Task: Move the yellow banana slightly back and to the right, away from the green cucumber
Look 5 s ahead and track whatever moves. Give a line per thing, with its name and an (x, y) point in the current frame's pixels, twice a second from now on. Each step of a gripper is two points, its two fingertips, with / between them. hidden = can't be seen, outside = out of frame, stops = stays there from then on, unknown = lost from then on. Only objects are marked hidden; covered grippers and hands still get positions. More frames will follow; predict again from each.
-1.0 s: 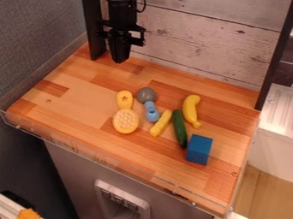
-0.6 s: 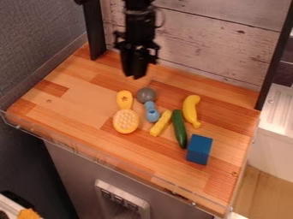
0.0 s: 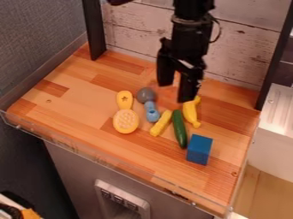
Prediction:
yellow banana: (191, 110) (192, 110) (195, 110) (199, 109) (201, 109) hidden hidden hidden (202, 100) stops
green cucumber: (179, 128) (179, 129) (179, 131) (178, 134) stops
black robot gripper: (164, 85)/(185, 101) (175, 81)/(204, 95) (179, 95)/(205, 110) (182, 108)/(206, 124) (187, 119)/(204, 131) (192, 123)/(198, 127) (194, 125)/(198, 127) (195, 119)/(200, 120) (195, 82)/(200, 83) (144, 45)/(148, 46) (100, 26)/(104, 27)

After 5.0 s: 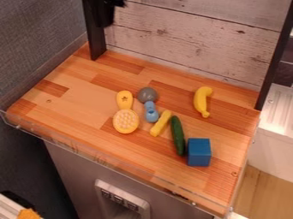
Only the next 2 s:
black robot gripper: (100, 26)/(104, 27) (74, 35)/(79, 35) (74, 52)/(77, 52) (81, 61)/(85, 61) (87, 68)/(91, 69)

